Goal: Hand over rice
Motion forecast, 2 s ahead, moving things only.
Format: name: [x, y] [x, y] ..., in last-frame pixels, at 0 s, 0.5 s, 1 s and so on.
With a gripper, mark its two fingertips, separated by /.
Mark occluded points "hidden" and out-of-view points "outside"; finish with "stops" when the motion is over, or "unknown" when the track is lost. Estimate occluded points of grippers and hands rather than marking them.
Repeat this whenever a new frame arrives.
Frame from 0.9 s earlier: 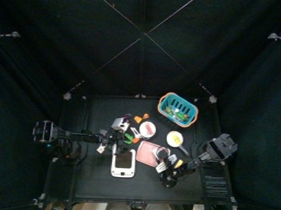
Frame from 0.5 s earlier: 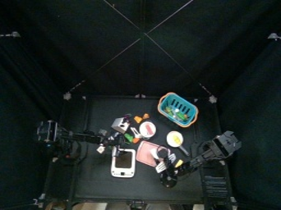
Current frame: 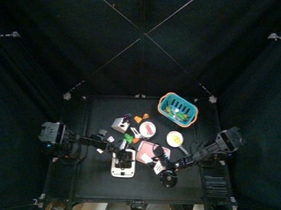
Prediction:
robot's left gripper: [138, 154]/[133, 163] [140, 153]/[137, 163] [141, 155]/[138, 165] [142, 155]/[139, 164] [142, 155]/[140, 163]

